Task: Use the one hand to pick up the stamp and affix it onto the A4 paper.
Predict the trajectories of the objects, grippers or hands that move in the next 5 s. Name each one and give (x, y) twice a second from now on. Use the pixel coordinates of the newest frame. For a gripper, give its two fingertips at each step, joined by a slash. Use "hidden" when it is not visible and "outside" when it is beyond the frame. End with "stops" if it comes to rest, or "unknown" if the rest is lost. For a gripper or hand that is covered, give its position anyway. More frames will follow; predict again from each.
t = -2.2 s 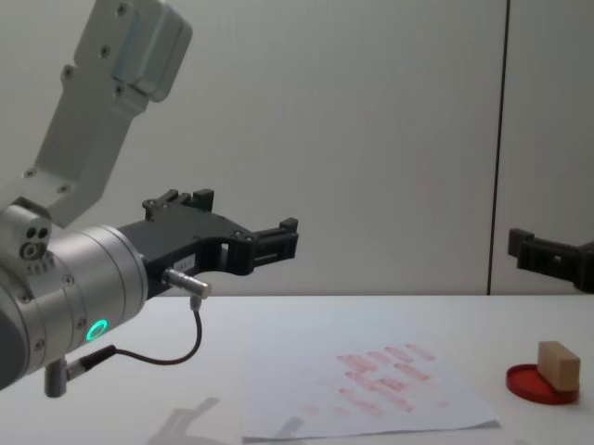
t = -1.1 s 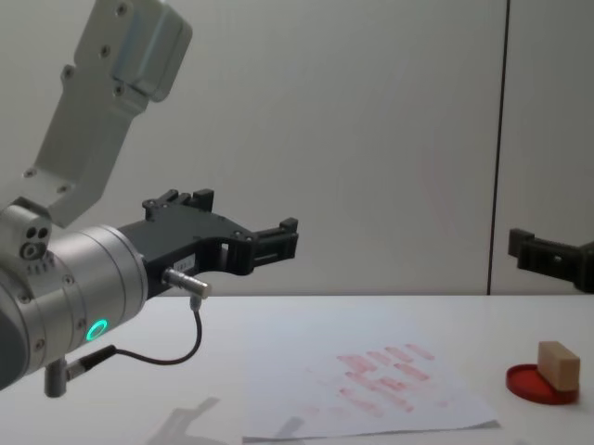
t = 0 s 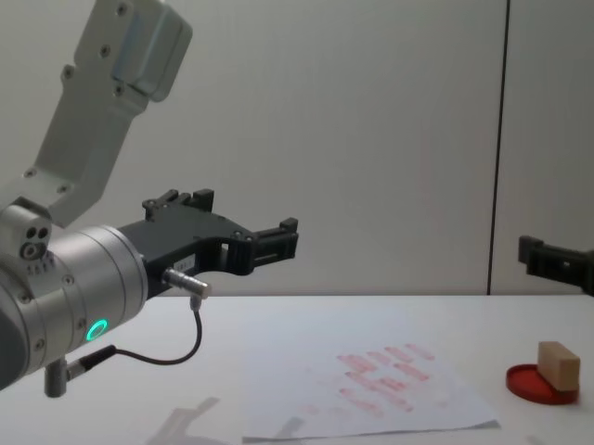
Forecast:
wooden stamp: (559, 365) (559, 365) (559, 365) (559, 365) (559, 365) (558, 366) (556, 367) (556, 373) (558, 375) (539, 320) (494, 274)
robot's right gripper: (518, 250)/outside (547, 264)/outside (560, 273)/outside (541, 297)/outside (519, 325)/(592, 326) (523, 348)/(566, 349) (532, 355)/(549, 355) (536, 370)/(554, 370) (537, 379)/(554, 379) (518, 319)/(535, 318) (474, 254)/(491, 252)

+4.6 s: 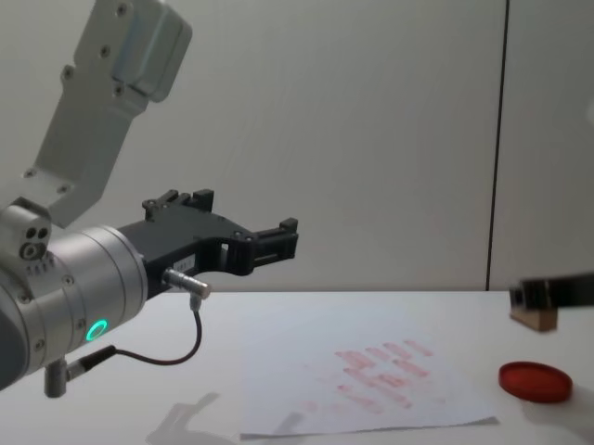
wooden stamp: (534, 307) (484, 266) (435, 325) (427, 353) (418, 381) (419, 387) (422, 388) (425, 340) (441, 268) (493, 258) (542, 306)
robot's right gripper: (512, 299)/(529, 298) (462, 255)/(479, 253) (414, 315)/(430, 311) (398, 365)/(413, 362) (397, 384)/(412, 380) (403, 400)/(419, 396) (406, 404)/(421, 400) (409, 368)/(425, 364) (411, 253)/(427, 250) (473, 254)/(490, 251) (522, 311)/(539, 308)

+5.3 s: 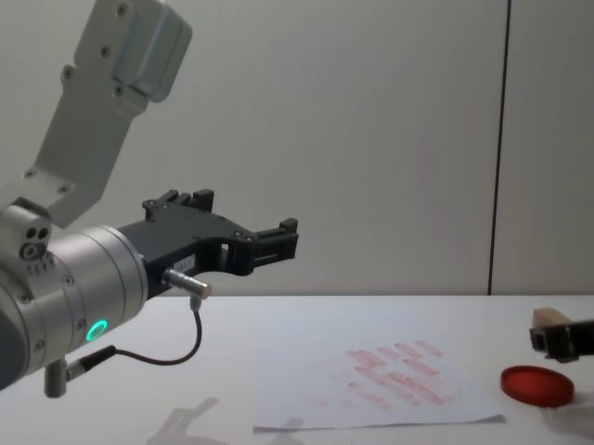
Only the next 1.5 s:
wooden stamp: (555, 335) (552, 363) (557, 368) (557, 368)
robot's right gripper: (532, 338)/(549, 335) (515, 344)/(557, 338) (508, 298)/(583, 284) unknown

